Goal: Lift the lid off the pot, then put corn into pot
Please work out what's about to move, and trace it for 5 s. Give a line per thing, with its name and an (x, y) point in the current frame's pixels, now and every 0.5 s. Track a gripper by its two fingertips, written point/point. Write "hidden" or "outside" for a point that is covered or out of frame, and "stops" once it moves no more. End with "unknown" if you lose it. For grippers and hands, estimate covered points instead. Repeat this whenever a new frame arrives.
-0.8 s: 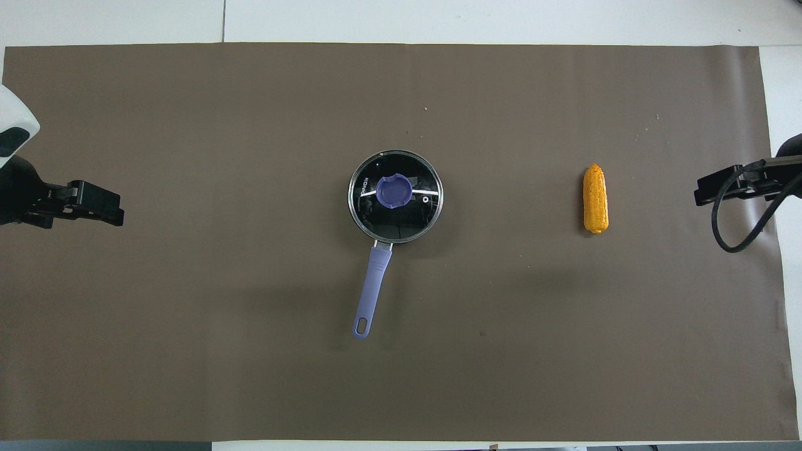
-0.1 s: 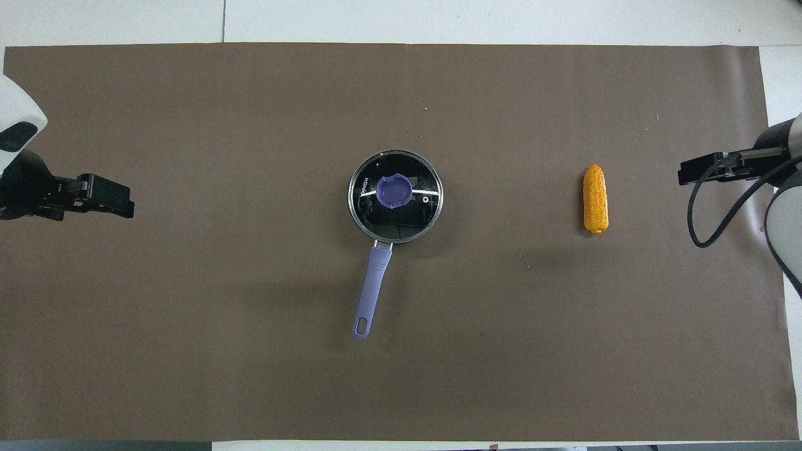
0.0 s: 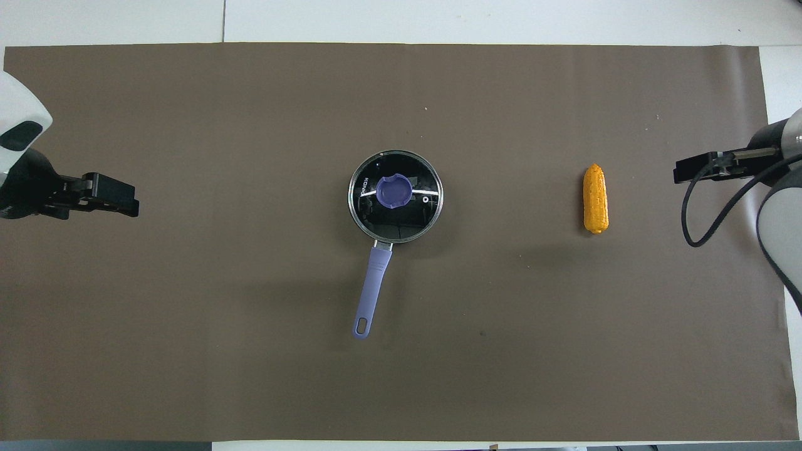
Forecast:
glass lid with purple knob: (396, 197) (396, 197) (396, 197) (396, 197) (396, 197) (396, 197) (395, 197) (393, 196) (342, 178) (189, 162) (151, 199)
yellow corn cob: (595, 199) (595, 199) (595, 199) (595, 199) (586, 189) (577, 180) (568, 176) (561, 178) (547, 169) (436, 163) hidden
robot's left gripper: (133, 206)/(67, 210) (312, 164)/(256, 175) (392, 166)/(341, 177) (407, 173)/(358, 184) (415, 180)/(366, 190) (414, 181)/(367, 190) (409, 183)/(374, 190) (409, 184)/(375, 190) (369, 165)/(332, 175) (196, 145)/(156, 152) (151, 187)/(116, 190)
robot's right gripper: (739, 170)/(678, 175) (645, 188)/(597, 188) (623, 210)/(583, 210) (607, 215)/(587, 215) (604, 208)/(584, 209) (589, 198)/(568, 197) (577, 193)/(556, 191) (572, 195)/(551, 194) (570, 194)/(550, 193) (453, 184)/(430, 185) (406, 188)/(386, 189)

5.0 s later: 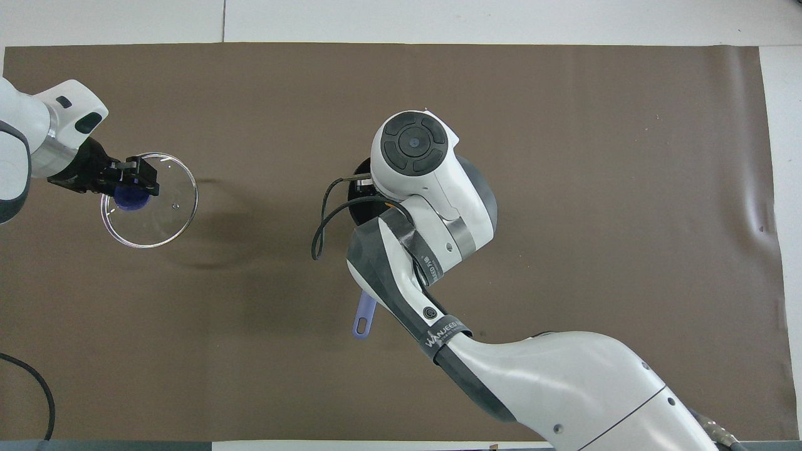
glass lid with purple knob: (149, 200) (143, 213) (144, 215) (149, 218) stops
robot's left gripper: (151, 188)/(116, 191) (144, 201)/(111, 205) (144, 205)/(113, 207) (150, 208)/(119, 210) (155, 210)/(123, 210) (159, 185)/(113, 183) (119, 178)/(59, 180) (113, 227)/(50, 230) (111, 217)/(45, 219) stops
robot's right gripper: (406, 188)/(386, 189) (399, 205)/(380, 206) (406, 217)/(386, 216) (409, 215)/(389, 214) (413, 216)/(384, 214) (450, 180)/(401, 179) (610, 126)/(551, 131) (758, 139)/(681, 144) (752, 188)/(684, 194) (758, 203)/(692, 209) (760, 200)/(694, 206)

